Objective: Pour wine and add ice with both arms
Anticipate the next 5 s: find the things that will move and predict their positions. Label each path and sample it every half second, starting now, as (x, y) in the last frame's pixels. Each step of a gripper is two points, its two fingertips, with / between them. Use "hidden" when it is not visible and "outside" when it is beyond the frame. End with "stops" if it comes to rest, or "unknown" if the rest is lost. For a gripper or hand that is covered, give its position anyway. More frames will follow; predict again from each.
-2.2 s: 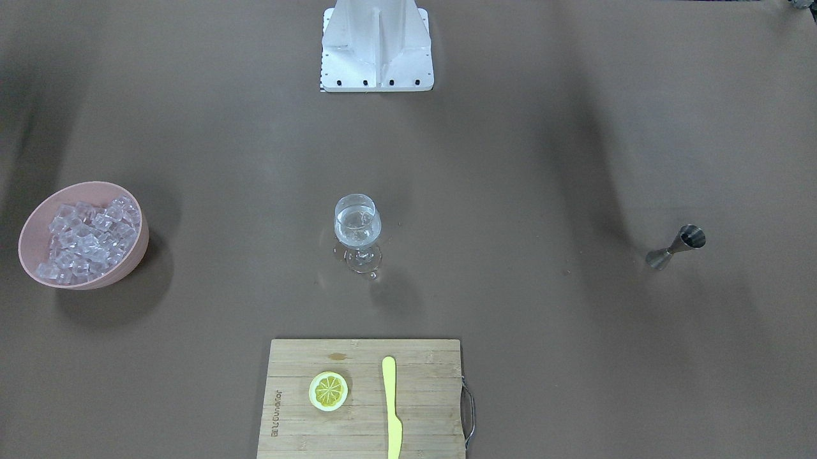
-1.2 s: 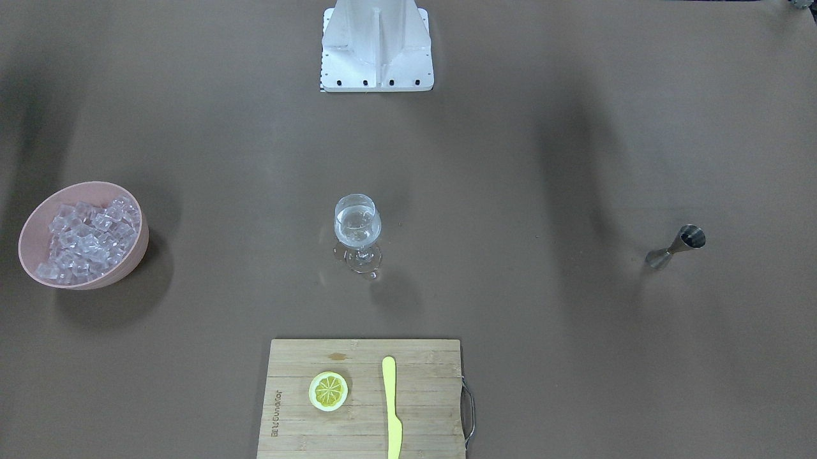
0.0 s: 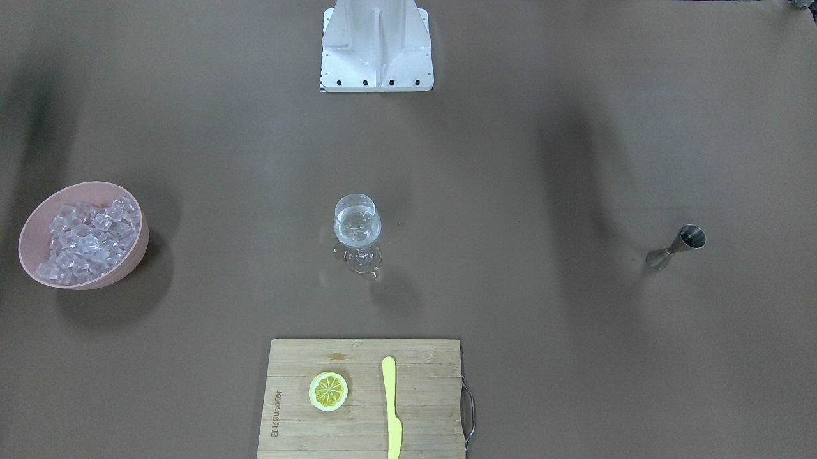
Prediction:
robot's left gripper: outside outside (810, 179)/(759, 162) (747, 194)/(696, 185) (730, 201)/(677, 201) (727, 203)/(679, 210) (713, 218)/(670, 226) (709, 228)/(667, 238) (704, 238)/(663, 247) (701, 246)/(661, 256) (696, 253)/(656, 262)

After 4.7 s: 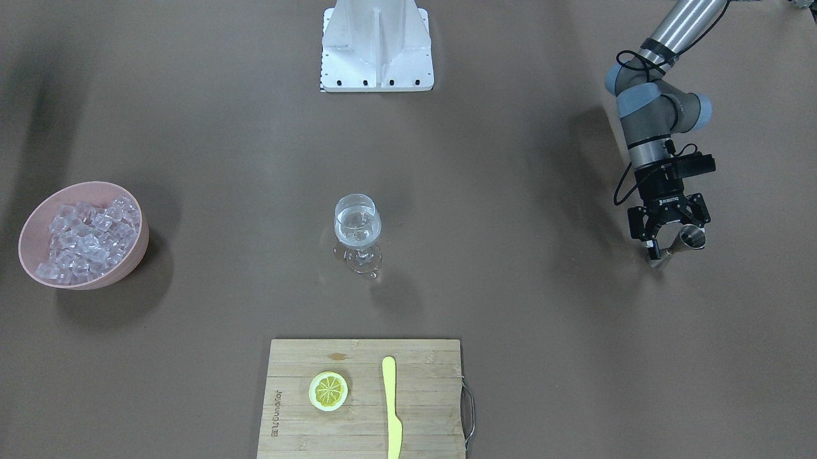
steel jigger: (678, 246) (679, 246) (680, 245) (680, 245) (629, 241) (576, 237) (517, 214) (454, 172) (409, 146) (386, 137) (395, 153)
robot's left gripper: (699, 250)/(658, 259) (696, 254)/(657, 263) (688, 261)/(667, 265) (685, 262)/(675, 264) (659, 259)/(647, 260) (584, 260)/(572, 257) (514, 249)/(501, 244) (443, 196)/(433, 188) (398, 161)/(390, 152) (385, 163)/(377, 153) (397, 178)/(388, 169)

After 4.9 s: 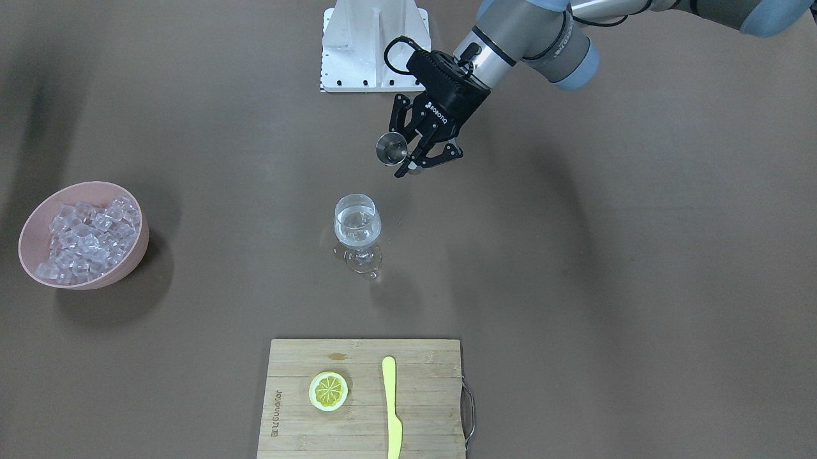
steel jigger: (396, 152) (390, 166) (385, 176) (381, 184) (381, 185) (381, 184) (381, 184) (383, 183) (386, 181) (389, 180) (394, 185)
robot's left gripper: (397, 177)/(388, 167) (395, 189)/(386, 180) (390, 202)/(381, 193) (388, 202)/(379, 194) (390, 203)/(381, 195) (391, 202)/(382, 194) (393, 202)/(384, 194) (393, 199)/(384, 191) (395, 197)/(387, 189) (400, 195)/(392, 188) (409, 201)/(400, 194)

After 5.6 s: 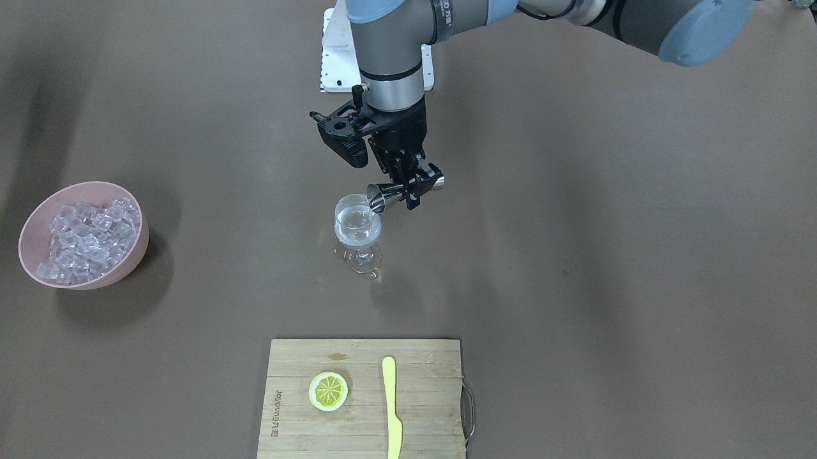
steel jigger: (401, 193) (401, 193) (397, 187) (392, 185) (387, 183) (385, 181) (384, 180) (386, 186) (387, 192) (404, 195) (438, 194)
robot's left gripper: (414, 207)/(405, 200) (415, 207)/(406, 201) (411, 204)/(403, 198) (402, 202)/(394, 196) (402, 201)/(394, 196) (403, 199)/(396, 193) (400, 197)/(393, 191) (393, 202)/(386, 196) (390, 206)/(382, 199) (406, 214)/(397, 206) (437, 212)/(427, 203)

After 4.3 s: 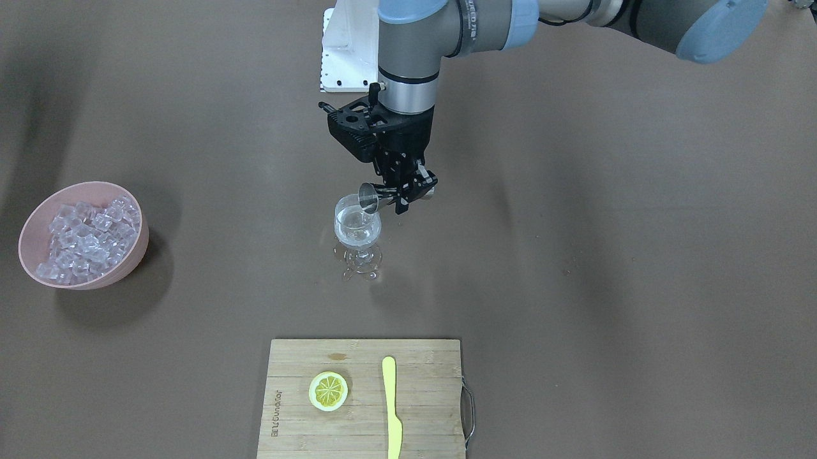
steel jigger: (388, 195) (422, 194) (460, 195) (557, 206) (653, 217) (744, 227) (739, 225) (746, 223) (735, 236) (711, 248) (682, 255)
robot's left gripper: (401, 212)/(393, 204) (417, 214)/(407, 205) (470, 212)/(459, 203) (569, 220)/(556, 211) (654, 230)/(641, 223) (733, 251)/(720, 247) (732, 250)/(719, 250) (753, 245)/(740, 250) (755, 257)/(746, 263) (714, 260)/(705, 266) (689, 269)/(680, 274)

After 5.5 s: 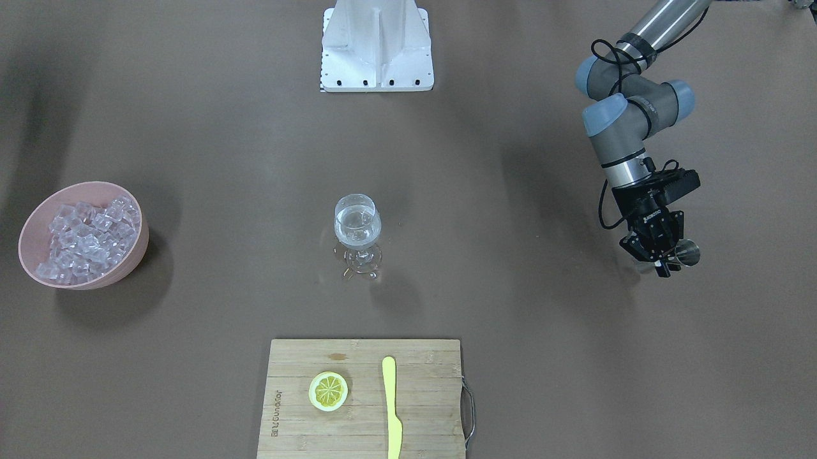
robot's left gripper: (676, 271)/(667, 276) (670, 269)/(661, 274) (672, 266)/(660, 274) (682, 256)/(650, 275) (684, 252)/(647, 271) (697, 232)/(654, 250) (703, 215)/(652, 228) (728, 218)/(669, 221) (793, 210)/(729, 201) outside/(806, 164) outside

